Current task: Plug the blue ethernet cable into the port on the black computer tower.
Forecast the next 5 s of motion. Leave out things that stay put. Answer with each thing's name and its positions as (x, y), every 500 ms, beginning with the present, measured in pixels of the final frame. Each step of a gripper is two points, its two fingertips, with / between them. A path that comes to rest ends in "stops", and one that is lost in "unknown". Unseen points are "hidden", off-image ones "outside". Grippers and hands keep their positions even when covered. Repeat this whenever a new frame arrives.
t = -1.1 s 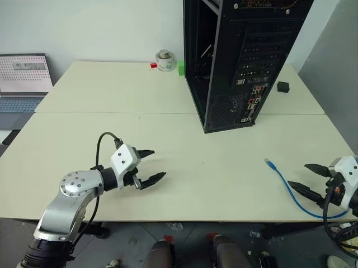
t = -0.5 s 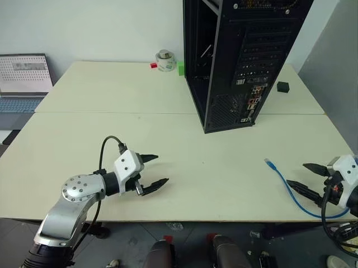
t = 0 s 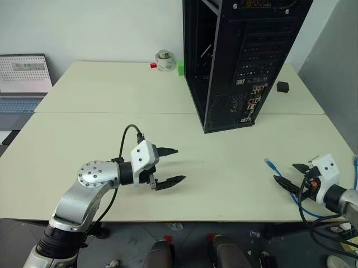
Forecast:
blue ethernet cable: (315, 197) (305, 190) (293, 182) (278, 180) (273, 179) (267, 179) stops
left gripper: (178, 151)/(186, 176) (186, 156)/(192, 181) (193, 157)/(198, 182) (199, 159)/(203, 180) (200, 163)/(203, 176) (202, 167)/(203, 173) (204, 165)/(204, 171) (206, 160)/(204, 167) (205, 156)/(203, 163) stops
right gripper: (292, 165)/(273, 175) (271, 164)/(259, 172) (248, 163)/(245, 167) (228, 164)/(228, 168) (223, 166)/(222, 169) (218, 168)/(216, 171) (217, 163)/(215, 177) (212, 157)/(208, 168) (207, 156)/(204, 164) (207, 156)/(205, 162) (206, 157)/(206, 160)

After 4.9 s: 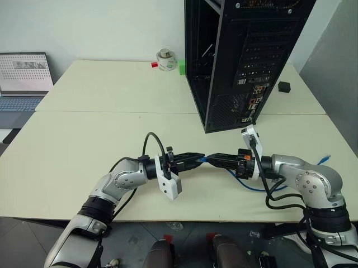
blue ethernet cable: (265, 177) (273, 171) (282, 163) (289, 158) (291, 159) (293, 160) (292, 160) (292, 160) (291, 160) (290, 159) (288, 158)
left gripper: (205, 155)/(203, 161) (206, 142)/(209, 151) (208, 127)/(216, 139) (212, 118)/(227, 131) (215, 117)/(229, 130) (218, 116)/(232, 128) (215, 116)/(230, 129) (213, 117)/(227, 131) stops
right gripper: (206, 157)/(206, 160) (223, 140)/(222, 143) (243, 119)/(241, 122) (258, 105)/(255, 108) (259, 104)/(257, 107) (260, 103)/(258, 106) (259, 103)/(257, 106) (258, 104)/(255, 106) (257, 104)/(254, 106) (256, 103)/(254, 106) (254, 101)/(251, 104)

